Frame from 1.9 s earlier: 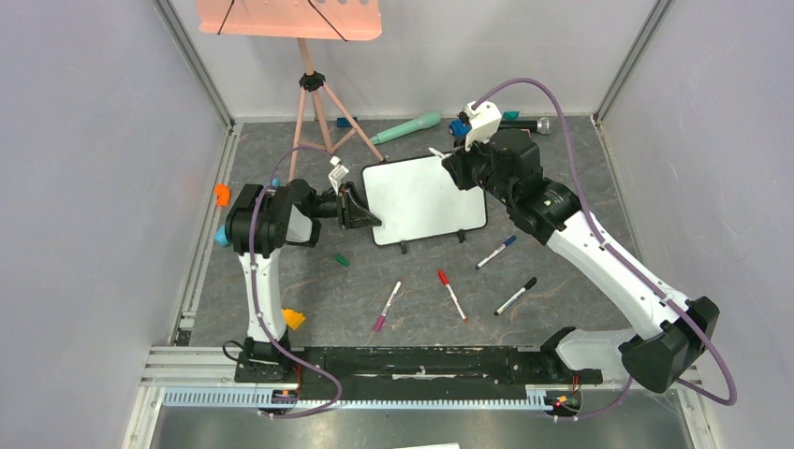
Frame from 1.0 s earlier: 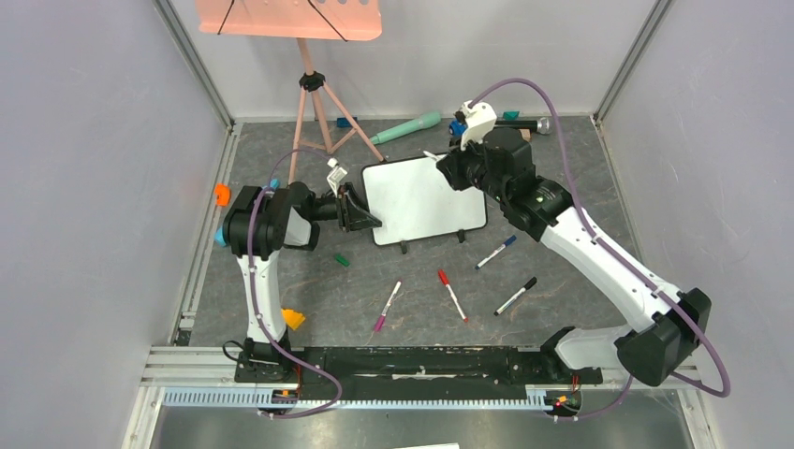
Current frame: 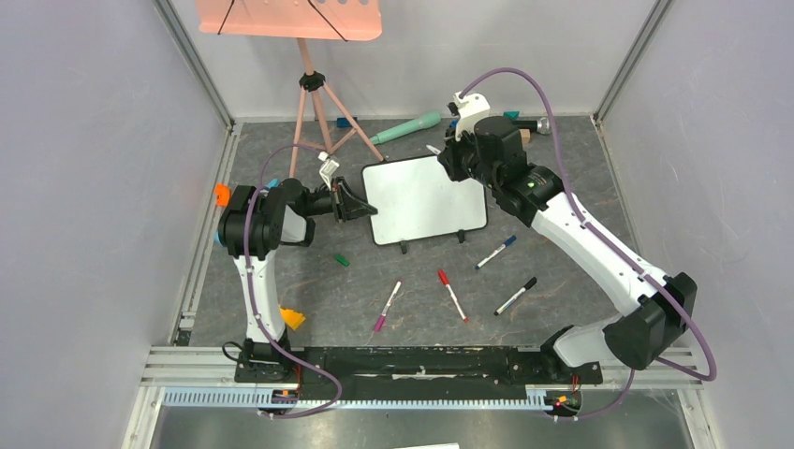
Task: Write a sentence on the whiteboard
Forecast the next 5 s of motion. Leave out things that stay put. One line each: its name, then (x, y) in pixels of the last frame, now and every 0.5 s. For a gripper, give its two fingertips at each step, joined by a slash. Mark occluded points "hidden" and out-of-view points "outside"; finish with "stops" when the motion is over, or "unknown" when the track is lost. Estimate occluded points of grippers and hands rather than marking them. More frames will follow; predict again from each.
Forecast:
white marker with green tip: (445, 156) (445, 157) (445, 158) (447, 159) (448, 163) (438, 171) (421, 174) (416, 177) (414, 182) stops
robot's right gripper: (442, 155)/(444, 154) (441, 156)/(442, 155) (442, 157)/(444, 156) (445, 157)/(447, 157) (446, 161)/(448, 160) (431, 178)/(433, 177) (417, 184)/(419, 183) (419, 184)/(421, 183) (415, 193)/(418, 192) stops

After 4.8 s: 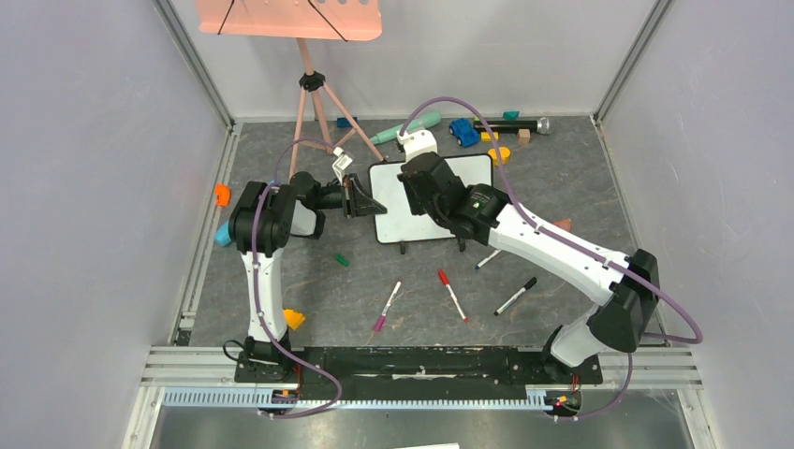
white marker with green tip: (412, 182) (412, 182) (408, 185) (403, 182) (402, 181) (402, 182) (399, 184) (391, 180) (389, 177) (390, 175) (394, 170)
robot's right gripper: (413, 190)/(415, 189) (412, 190)/(414, 189) (408, 193)/(411, 192) (402, 190)/(404, 189) (401, 189)/(403, 188) (402, 190)/(404, 189) (400, 193)/(402, 192) (392, 189)/(394, 188) (389, 186)/(391, 185) (392, 183)/(394, 182) (397, 179)/(399, 178)

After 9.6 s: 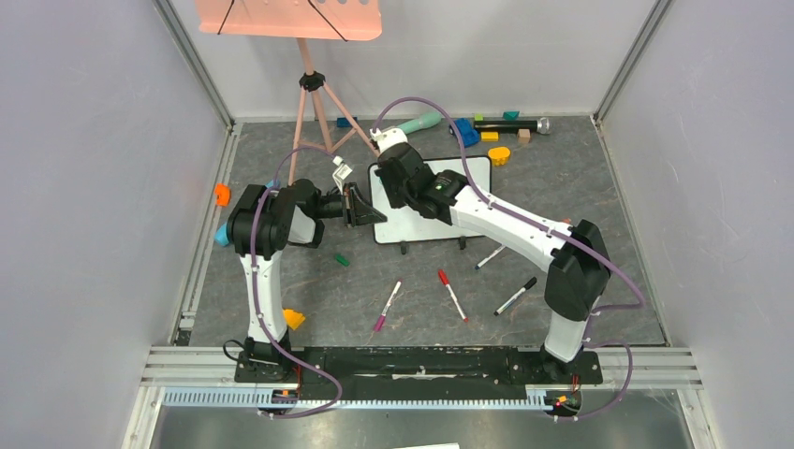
white marker with green tip: (391, 179) (397, 177) (402, 174) (405, 171) (405, 172) (404, 172) (403, 174) (403, 174) (405, 170) stops
robot's right gripper: (394, 189)/(396, 188) (398, 187)/(400, 186) (402, 177)/(404, 177) (406, 178)/(408, 177) (406, 180)/(408, 179) (405, 179)/(407, 178) (402, 181)/(403, 180) (404, 187)/(406, 186) (408, 181)/(410, 181) stops

